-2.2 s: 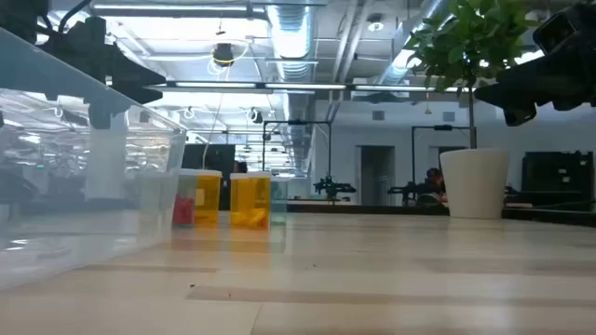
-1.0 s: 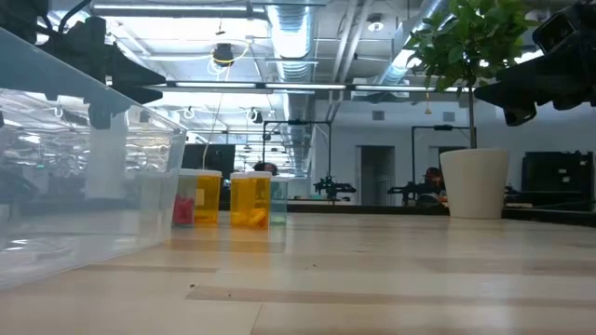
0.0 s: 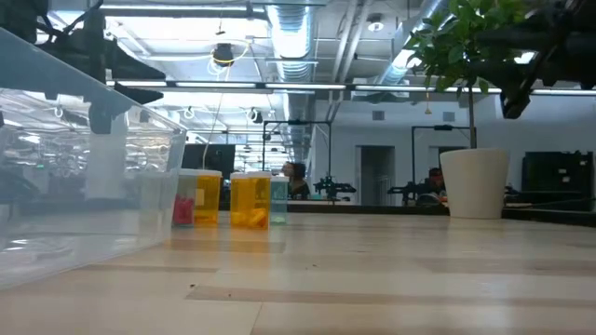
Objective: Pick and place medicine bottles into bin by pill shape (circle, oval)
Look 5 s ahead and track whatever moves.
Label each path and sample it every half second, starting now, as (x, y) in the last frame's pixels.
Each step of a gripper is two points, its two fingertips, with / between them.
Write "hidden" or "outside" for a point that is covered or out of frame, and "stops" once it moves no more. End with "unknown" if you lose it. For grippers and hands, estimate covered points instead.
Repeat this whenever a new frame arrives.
orange pill bottle: (177, 195) (177, 195) (177, 195) (177, 195) (177, 195) (177, 195) (177, 195) (177, 195) (182, 145) (136, 65) hidden
robot's left gripper: (163, 94)/(165, 78) (163, 62)/(166, 47) (182, 89)/(195, 81) (195, 120)/(195, 114) (188, 142)/(181, 141) (189, 153)/(182, 152) (189, 182)/(181, 185) (191, 179)/(184, 180) (199, 139)/(195, 137) (156, 49)/(150, 23) (22, 5)/outside
robot's right gripper: (474, 37)/(462, 64) (451, 35)/(447, 56) (427, 76)/(427, 91) (429, 85)/(425, 102) (429, 86)/(425, 103) (431, 91)/(427, 107) (432, 94)/(428, 110) (433, 98)/(430, 112) (436, 104)/(432, 118) (442, 116)/(437, 127) (443, 118)/(438, 129)

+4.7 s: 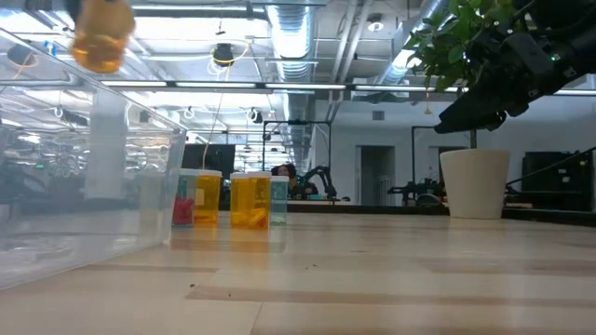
robot's left gripper: (116, 36)/outside outside outside outside outside outside (64, 2)/outside (190, 35)/(192, 31) (178, 105)/(182, 99) (166, 147)/(168, 145) (166, 157)/(166, 157)

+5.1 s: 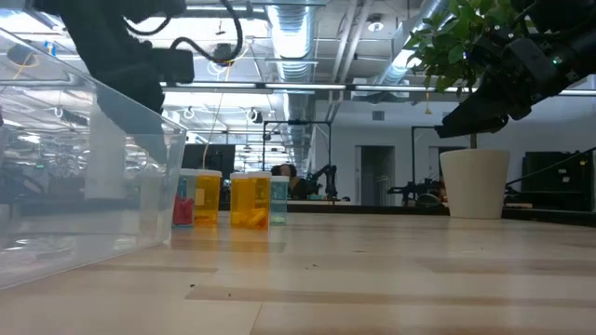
translucent bottle with yellow pills: (153, 202) (153, 202) (153, 202) (153, 202) (156, 165) (138, 52) hidden hidden hidden hidden hidden
robot's left gripper: (166, 163)/(166, 164) (162, 176)/(160, 179) (160, 178)/(158, 179) (161, 177)/(160, 178) (168, 152)/(168, 152) (159, 24)/(155, 6) outside outside outside outside outside

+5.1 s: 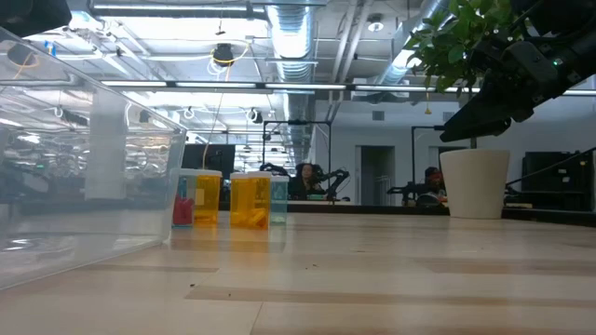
blue bottle with red pills: (184, 198) (184, 198) (184, 198) (184, 198) (184, 198) (184, 198) (184, 198) (184, 198) (184, 198) (188, 194) (195, 145)
robot's left gripper: outside (64, 33)/outside outside (206, 89)/(203, 83) (196, 146)/(191, 145) (195, 165)/(189, 164) (198, 164)/(192, 162) (196, 184)/(189, 186) (197, 183)/(190, 185) (196, 183)/(192, 185) (210, 142)/(208, 141)

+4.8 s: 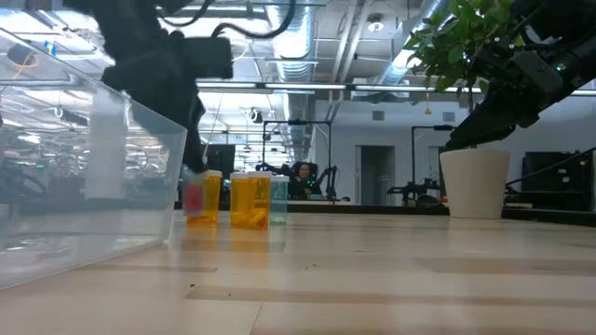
blue bottle with red pills: (194, 187) (197, 81) hidden hidden hidden hidden hidden hidden hidden hidden hidden
robot's left gripper: (205, 171)/(201, 172) (208, 70)/(204, 63) outside outside outside outside outside outside outside outside outside

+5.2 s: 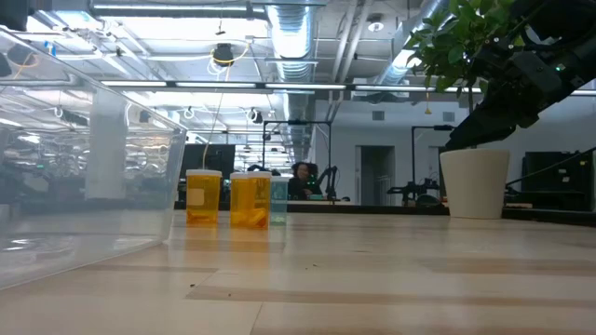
robot's left gripper: outside outside outside (141, 63)/(128, 59) (246, 83)/(245, 78) (227, 146)/(225, 144) (219, 153)/(217, 150) (254, 128)/(252, 118) (274, 149)/(265, 143) (275, 170)/(262, 169) (275, 183)/(260, 185)
robot's right gripper: (453, 137)/(449, 146) (454, 137)/(449, 146) (453, 137)/(449, 146) (455, 139)/(451, 148) (457, 142)/(452, 150) (460, 146)/(455, 153) stops

